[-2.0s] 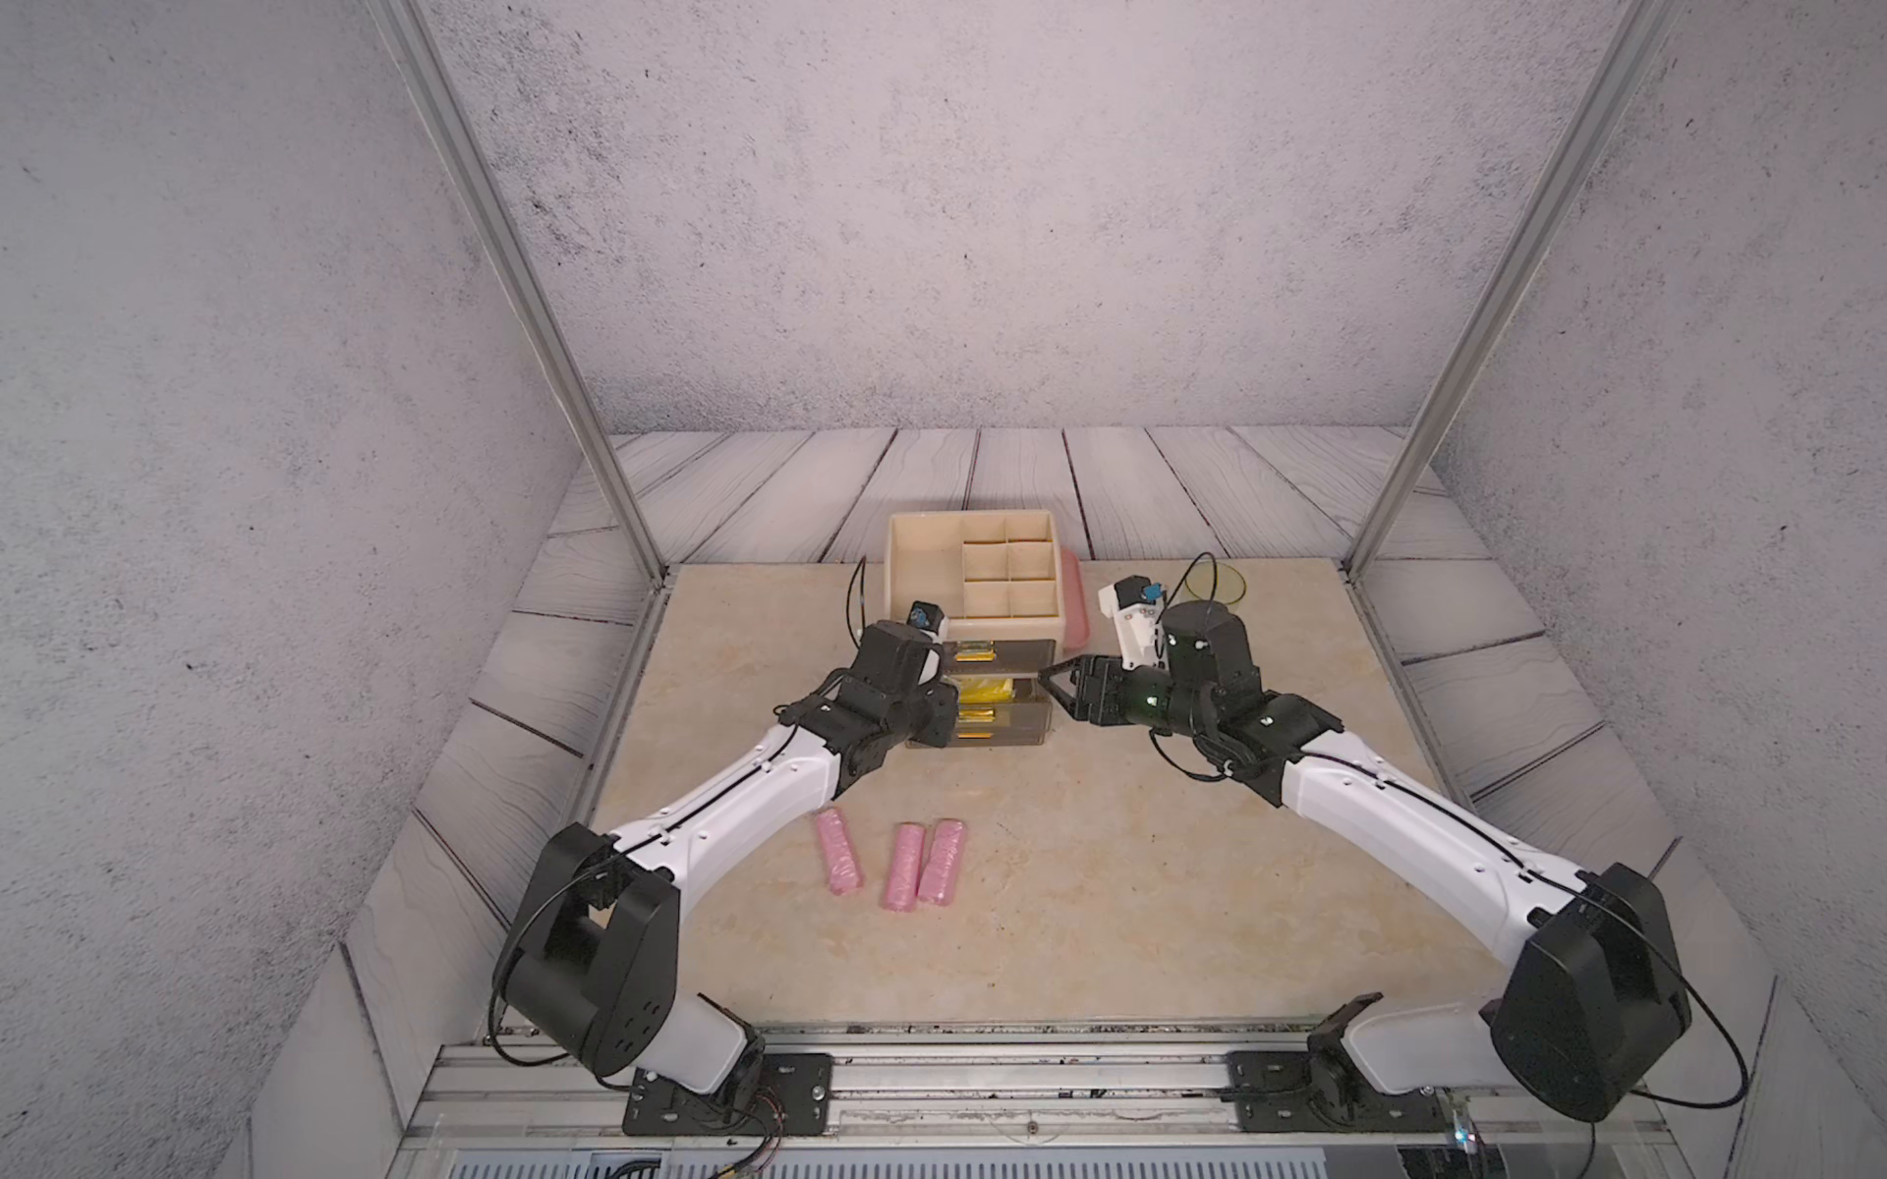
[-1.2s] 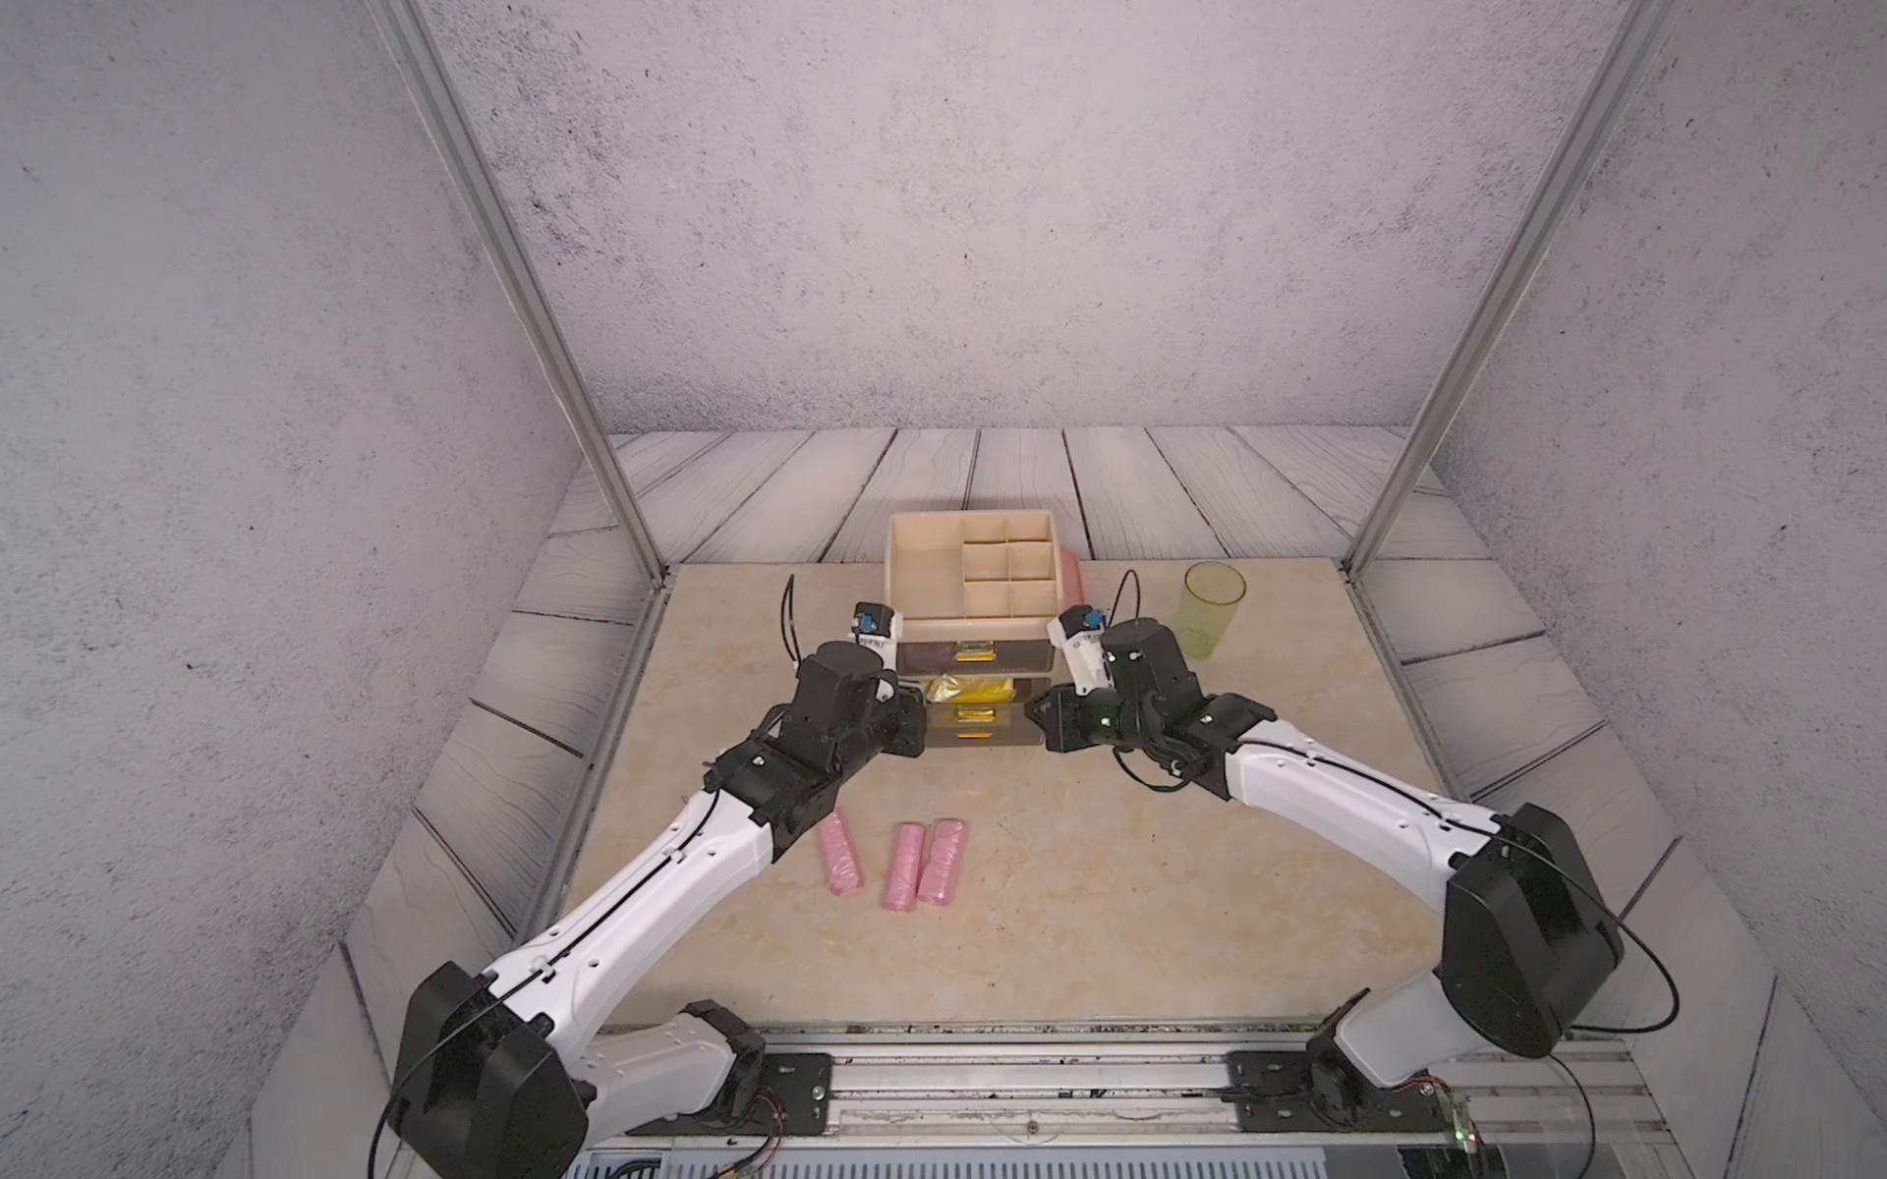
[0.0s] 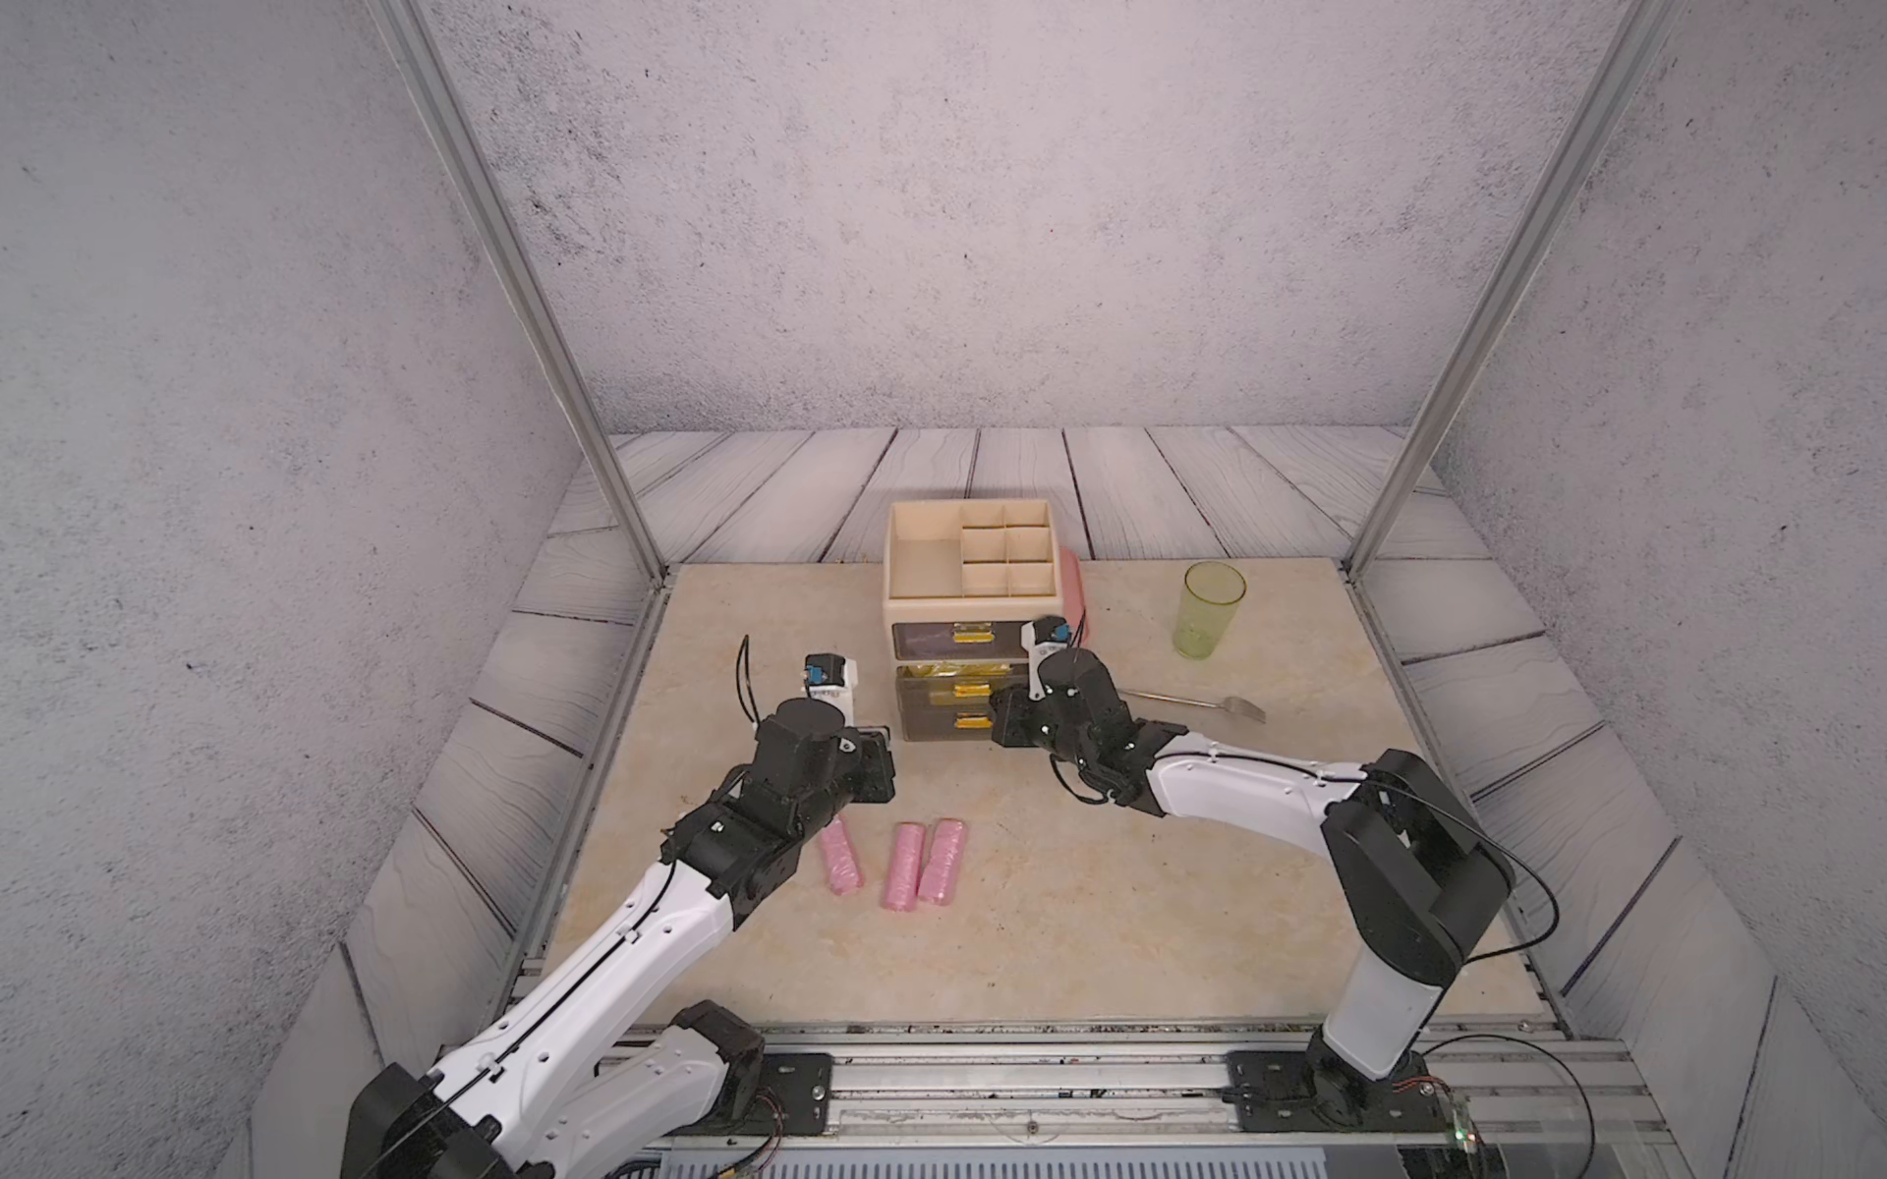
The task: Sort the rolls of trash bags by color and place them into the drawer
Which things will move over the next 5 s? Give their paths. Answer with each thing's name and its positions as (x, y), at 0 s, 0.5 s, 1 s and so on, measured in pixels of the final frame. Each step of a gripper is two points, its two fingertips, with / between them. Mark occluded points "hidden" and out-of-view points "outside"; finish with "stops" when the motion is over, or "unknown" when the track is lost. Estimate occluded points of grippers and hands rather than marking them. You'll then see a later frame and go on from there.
beige drawer organizer: (976, 616) (982, 628) (988, 631) stops
translucent drawer with yellow rolls: (973, 672) (982, 684) (988, 687) (990, 689) (991, 690) (991, 709) (991, 716) (994, 707) stops
translucent brown drawer: (973, 713) (982, 722) (991, 728) (991, 728) (991, 728) (991, 747) (991, 754) (994, 746) stops
robot's left gripper: (884, 733)/(885, 733) (885, 703)/(887, 703) (877, 711)/(888, 711) (871, 636)/(915, 634) (889, 613)/(923, 606) (909, 627)/(918, 625) (892, 630)/(921, 623) (860, 624)/(899, 617) (866, 696)/(902, 686) stops
robot's right gripper: (993, 696)/(994, 696) (1004, 706)/(1005, 706) (1005, 698)/(1005, 699) (1005, 744)/(1016, 750) (1020, 739)/(1045, 754) (1034, 739)/(1046, 753) (1024, 742)/(1032, 753) (1050, 715)/(1060, 729) (1029, 741)/(1038, 756) (1018, 760)/(1026, 778) (1009, 760)/(1014, 776)

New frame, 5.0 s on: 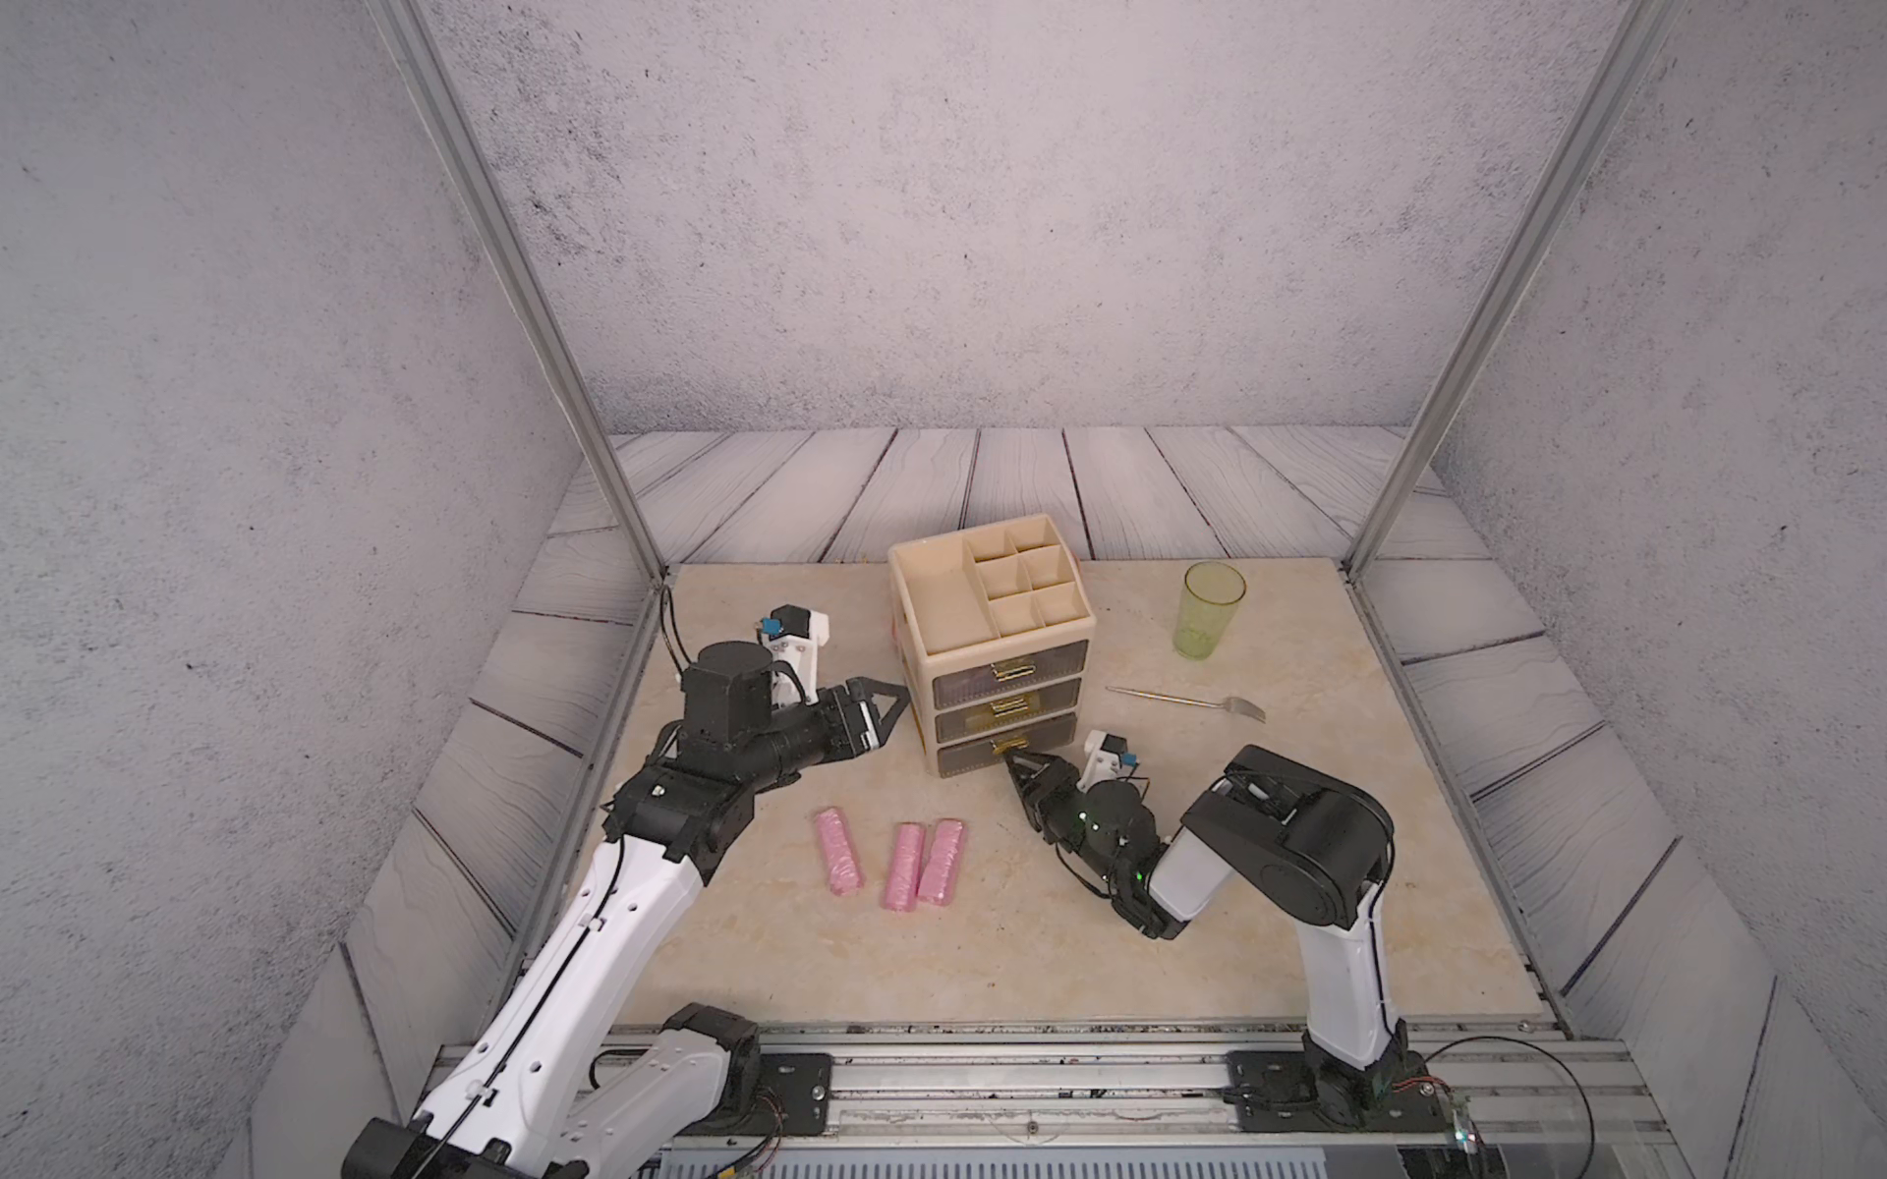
robot's right gripper: (1009, 760)/(1014, 776) (1004, 744)/(1009, 761) (999, 736)/(1003, 752) (999, 734)/(1001, 747) (998, 732)/(1001, 747) (1001, 737)/(1005, 750) (1003, 740)/(1007, 752) (1000, 734)/(1003, 746) (997, 733)/(998, 739) (994, 747)/(995, 753) (1002, 775)/(1003, 780)

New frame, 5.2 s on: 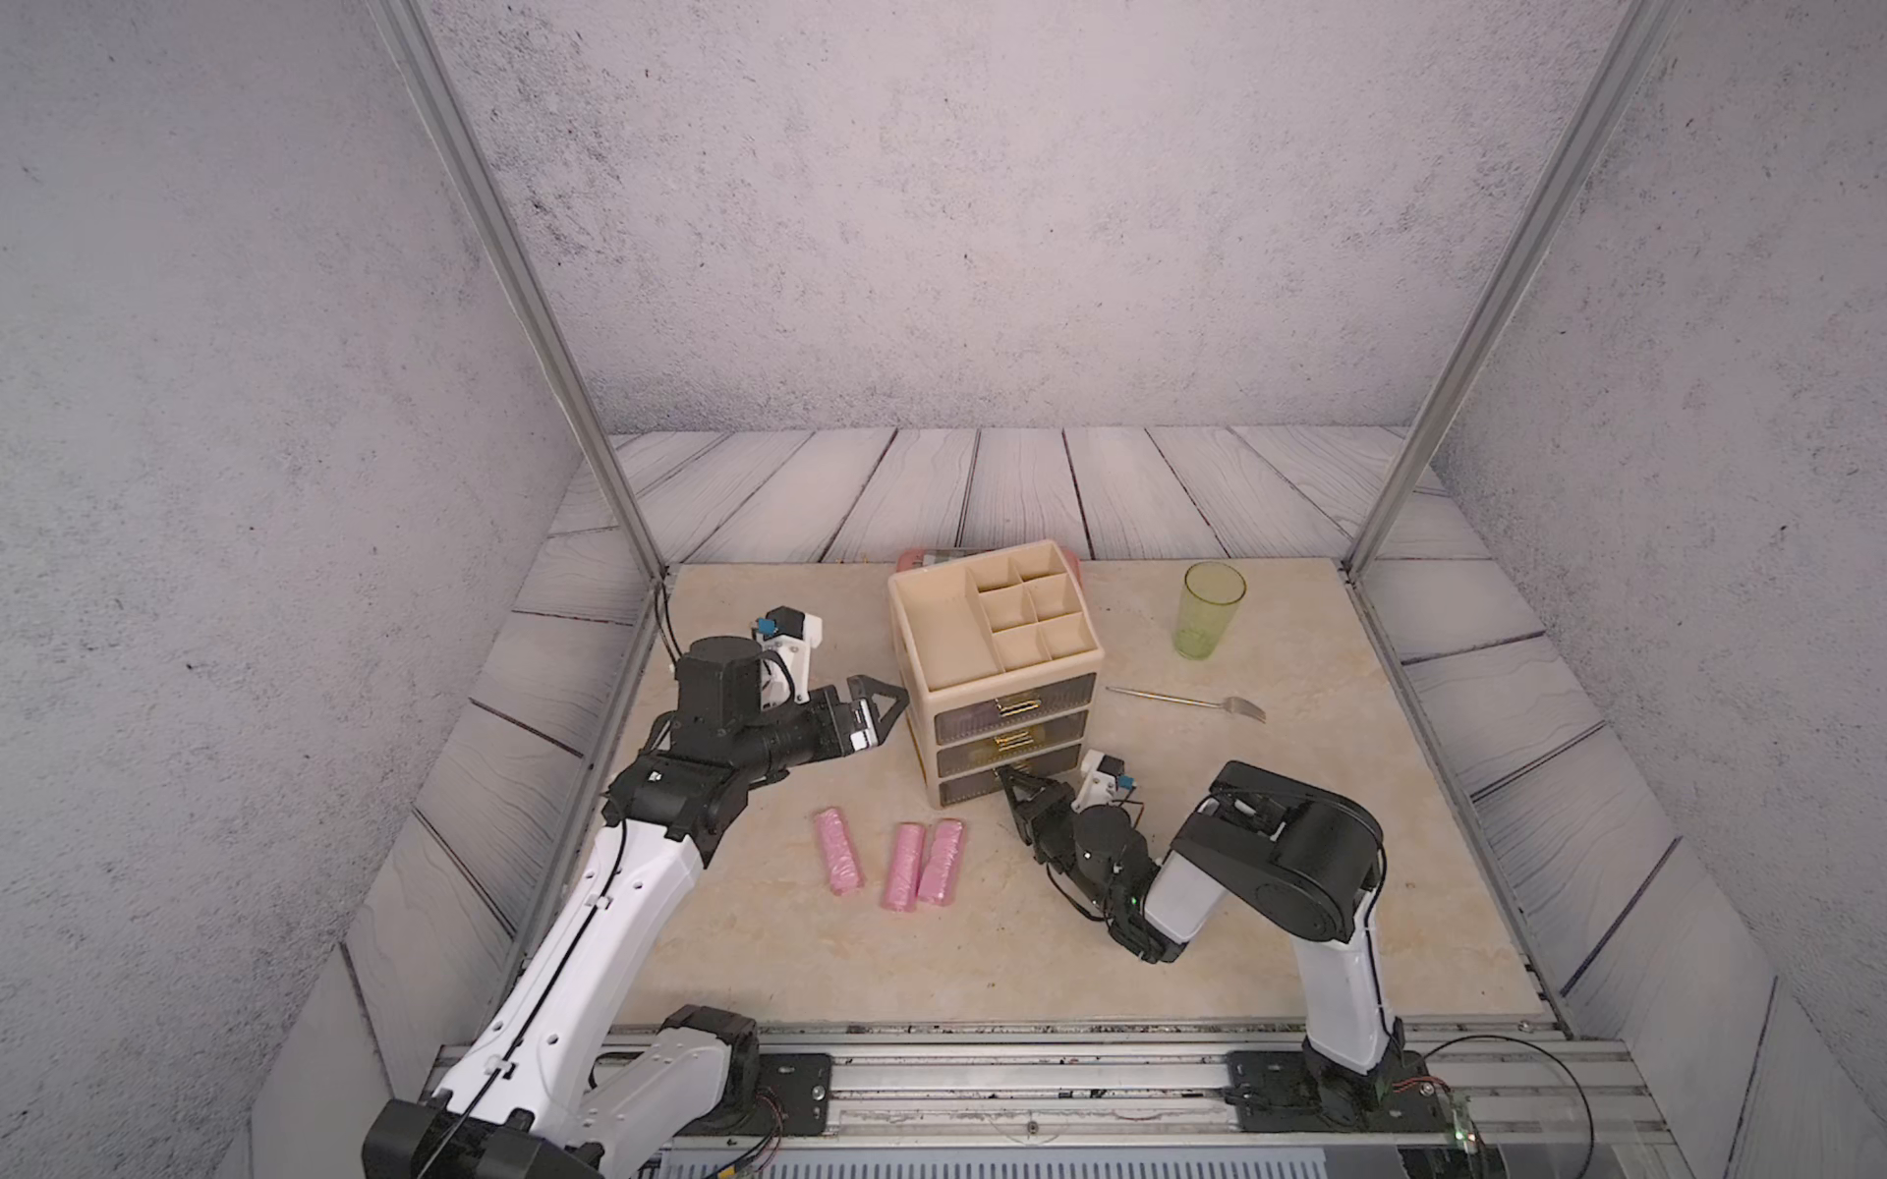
translucent brown drawer: (1005, 763) (1005, 763) (1003, 763) (1003, 764) (1004, 765) (1006, 767) (1017, 773) (1026, 779) (1036, 791) (1045, 804) (1050, 810)
robot's left gripper: (853, 709)/(906, 696) (884, 696)/(942, 697) (877, 690)/(940, 701) (937, 650)/(990, 689) (974, 666)/(1016, 710) (982, 666)/(1013, 699) (997, 670)/(1026, 702) stops
robot's right gripper: (1001, 775)/(1002, 780) (1001, 774)/(1002, 780) (998, 773)/(1000, 779) (996, 773)/(997, 778) (996, 773)/(997, 779) (1003, 779)/(1004, 785) (1018, 787)/(1019, 793) (1033, 802)/(1033, 808) (1049, 818)/(1050, 824) (1056, 836)/(1057, 841) (1065, 851)/(1066, 856)

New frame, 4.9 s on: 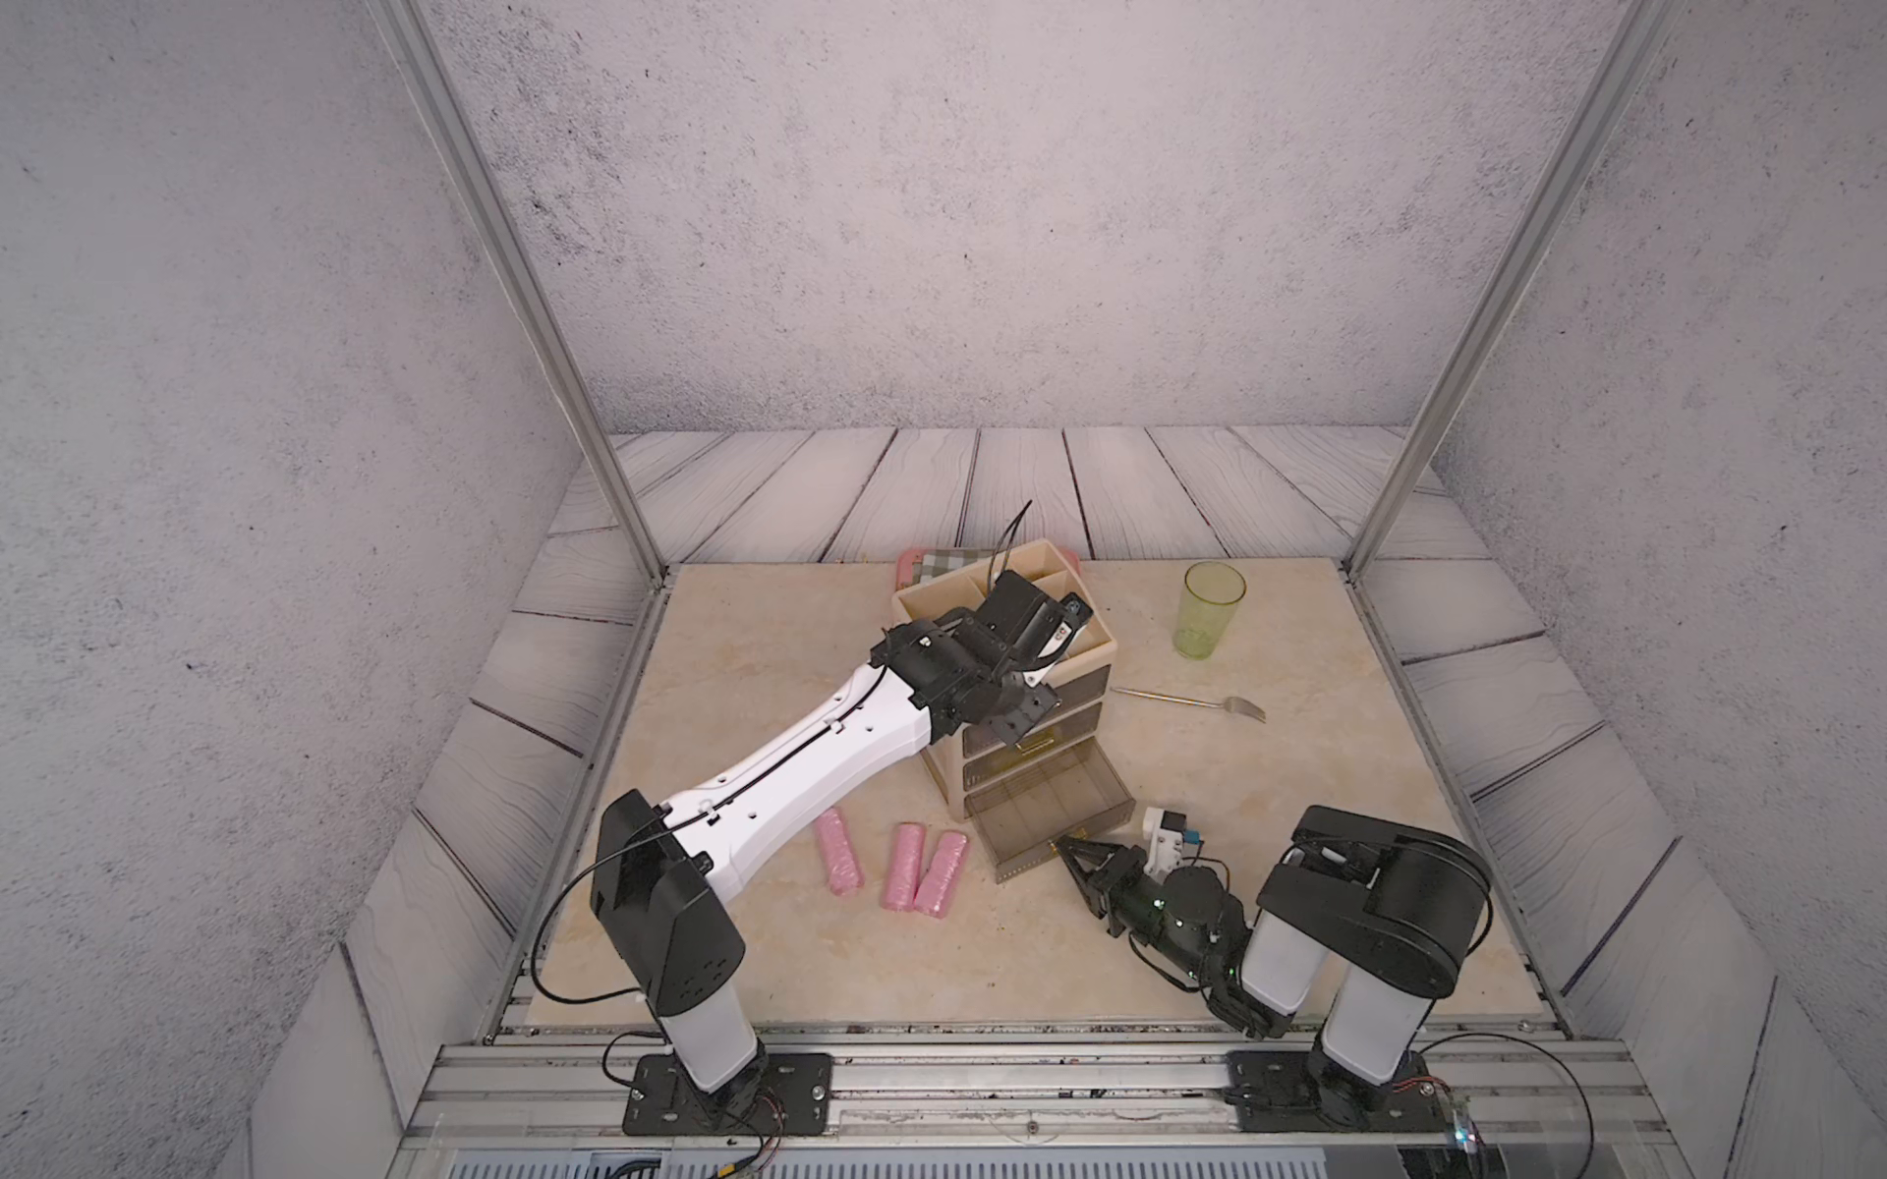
pink trash bag roll: (940, 872) (940, 872) (940, 872) (940, 872) (940, 872) (940, 872) (940, 872) hidden (952, 871) (967, 905) (967, 905)
robot's left gripper: (1002, 672)/(1032, 702) (1001, 669)/(1030, 699) (998, 665)/(1031, 696) (947, 623)/(1000, 652) (903, 806)/(948, 814) (935, 859)/(968, 862) (922, 873)/(959, 878) (920, 886)/(941, 888) (928, 823)/(948, 824) (866, 826)/(911, 817) (822, 790)/(866, 765)
robot's right gripper: (1060, 846)/(1061, 852) (1064, 853)/(1068, 867) (1068, 853)/(1078, 881) (1215, 773)/(1224, 808) (1142, 769)/(1219, 779) (1103, 778)/(1176, 766) (1111, 787)/(1184, 773) (1085, 788)/(1154, 774) (988, 778)/(1037, 786) (982, 825)/(1031, 825) (944, 928)/(1002, 917)

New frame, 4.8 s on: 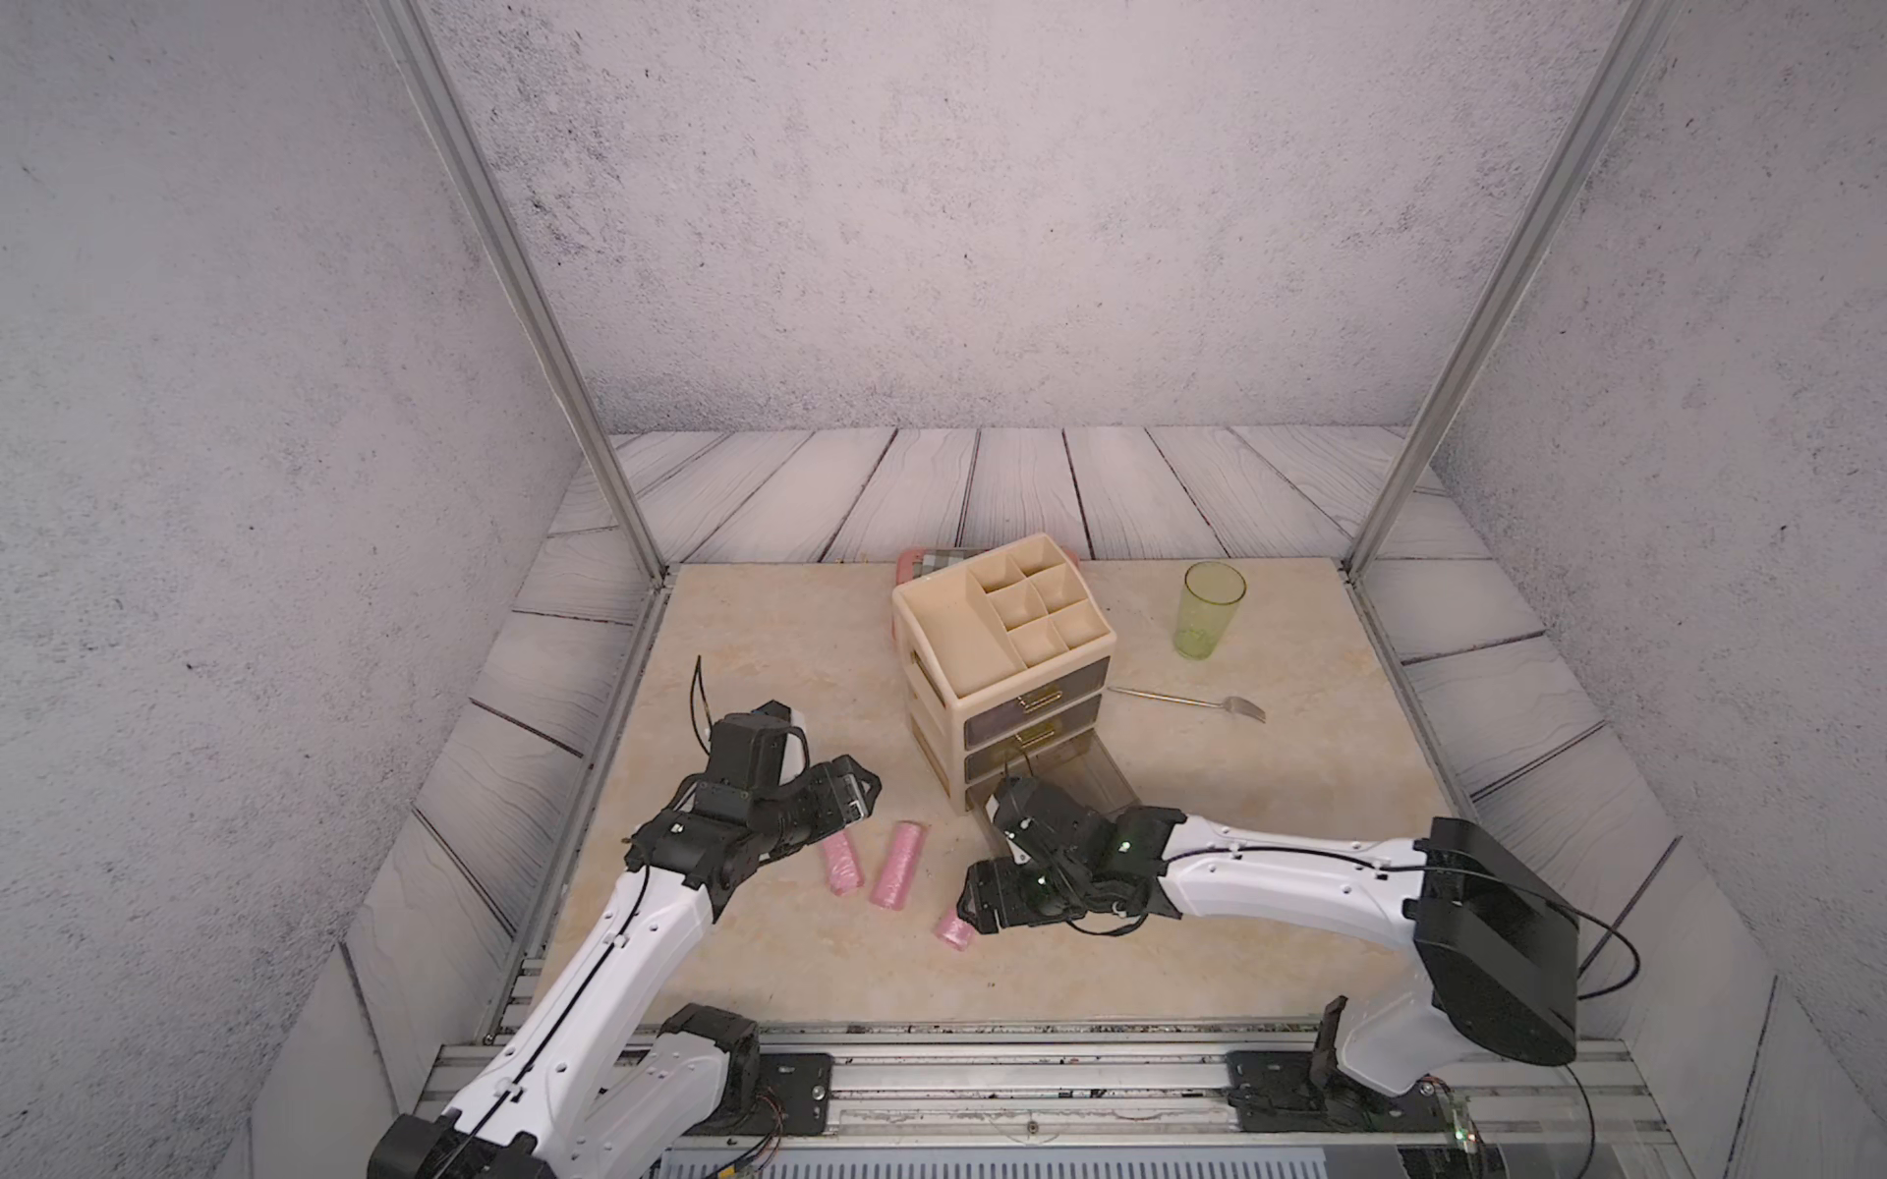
pink trash bag roll: (967, 905) (967, 905) hidden hidden hidden (1079, 799) (1082, 790) (1056, 803) (1038, 817) stops
robot's left gripper: (832, 807)/(879, 784) (810, 782)/(851, 755) (810, 793)/(849, 765) (814, 794)/(851, 768) (811, 799)/(849, 773) (836, 807)/(869, 779) (850, 802)/(884, 775) (852, 809)/(886, 782) (865, 832)/(908, 810) (866, 858)/(914, 850) (876, 872)/(921, 871)
robot's right gripper: (959, 912)/(1017, 903) (930, 917)/(988, 905) (933, 908)/(986, 892) (950, 925)/(993, 908) (967, 932)/(980, 925) (1062, 821)/(1074, 823) (1065, 796)/(1071, 805) (1054, 767)/(1061, 781) (1035, 758)/(1051, 787) (1015, 748)/(1042, 764) (1028, 775)/(1059, 787)

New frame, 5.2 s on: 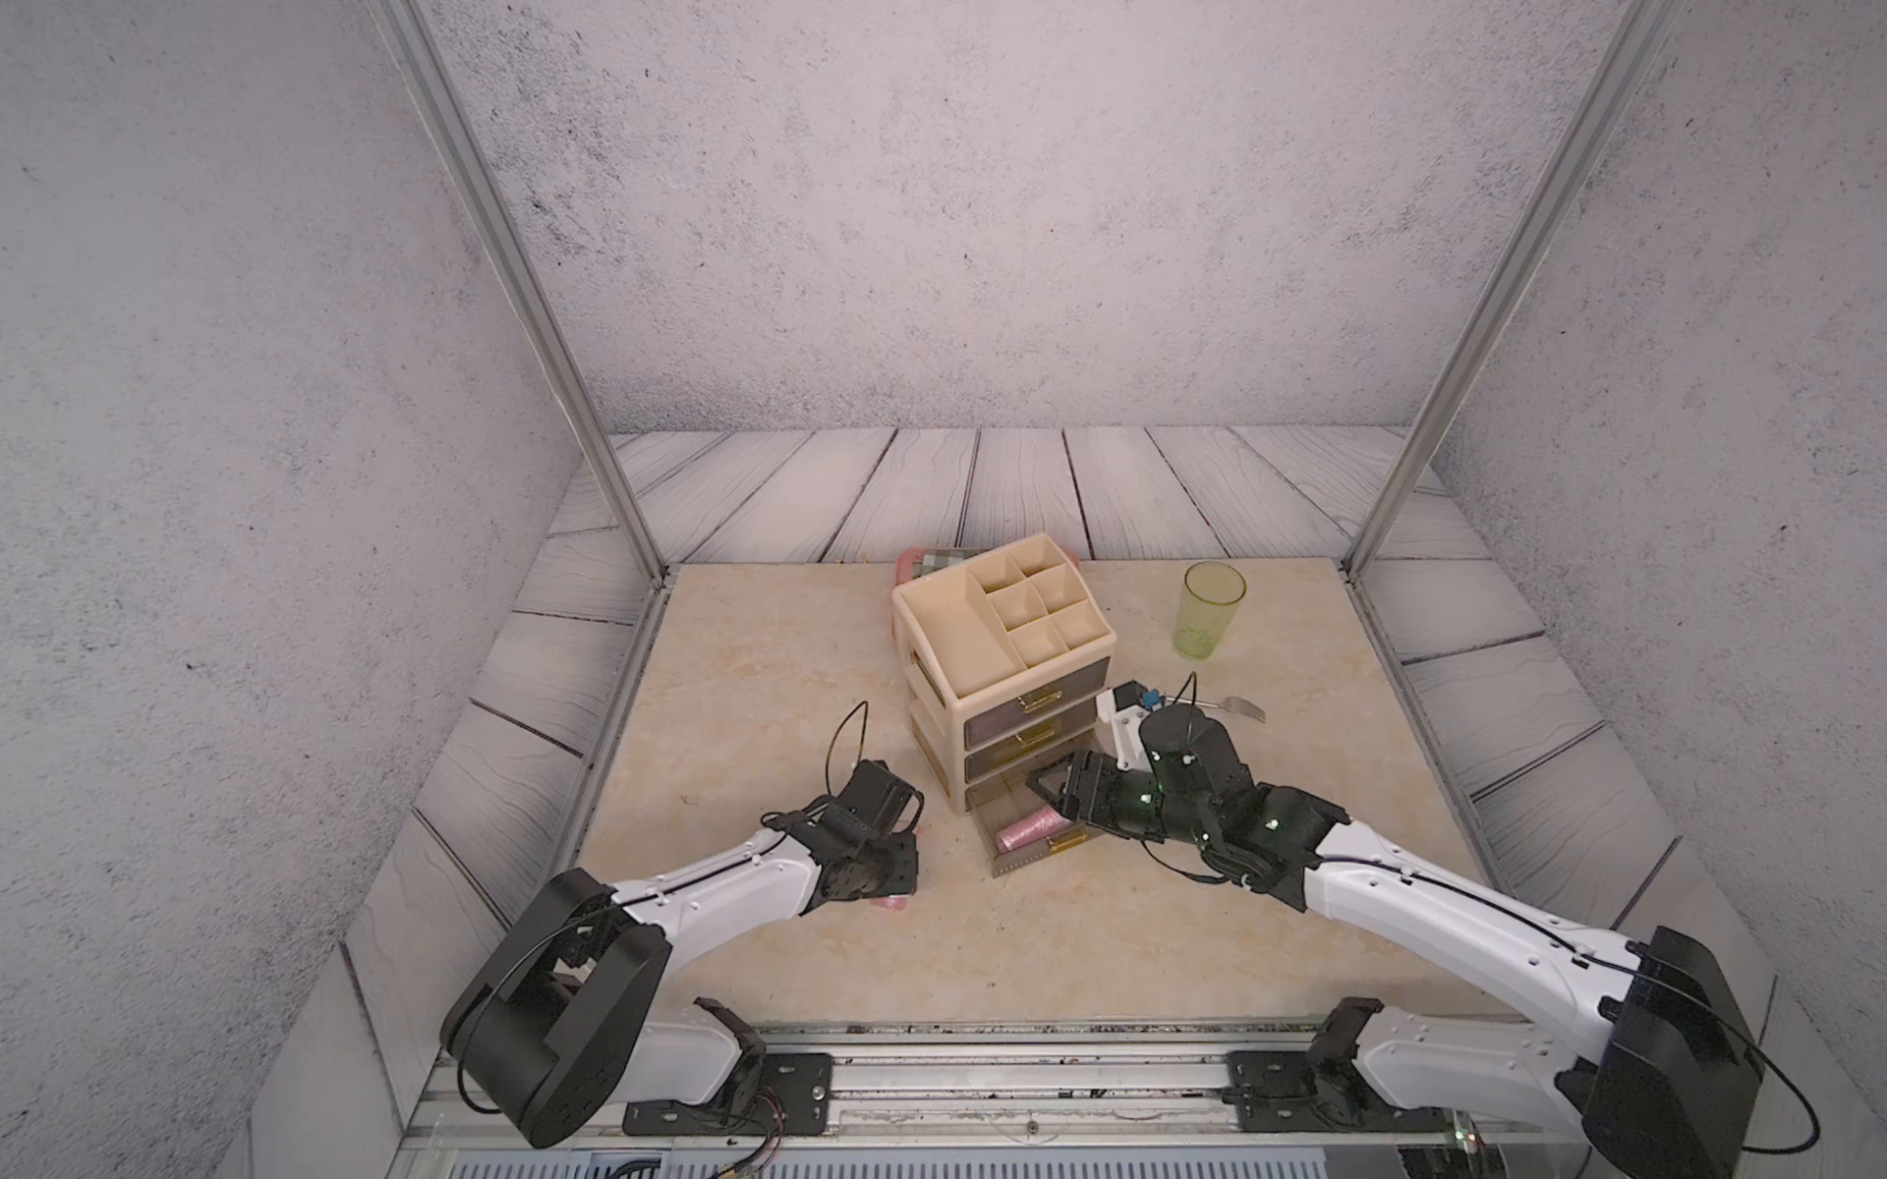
pink trash bag roll: (896, 864) (920, 831) (949, 821) (957, 809) (1012, 790) (1064, 779) (1060, 783) (1049, 786) (1046, 787) (1044, 787) hidden
pink trash bag roll: hidden hidden (837, 852) (837, 852) (837, 852) (837, 852) (837, 852) hidden hidden (882, 816) (932, 805)
robot's left gripper: (886, 872)/(914, 871) (912, 835)/(928, 834) (947, 823)/(958, 821) (959, 812)/(970, 807) (921, 801)/(958, 786) (823, 840)/(883, 816) (807, 864)/(865, 846) (817, 867)/(869, 852) (842, 860)/(865, 853) (876, 832)/(894, 828) (931, 819)/(942, 818)
robot's right gripper: (1029, 779)/(1060, 791) (986, 772)/(1016, 790) (947, 770)/(975, 785) (951, 773)/(965, 780) (1003, 763)/(1012, 768) (1090, 759)/(1097, 769) (1070, 743)/(1085, 776) (1060, 724)/(1076, 756) (1037, 718)/(1050, 748) (996, 727)/(1018, 757) (934, 754)/(961, 774)

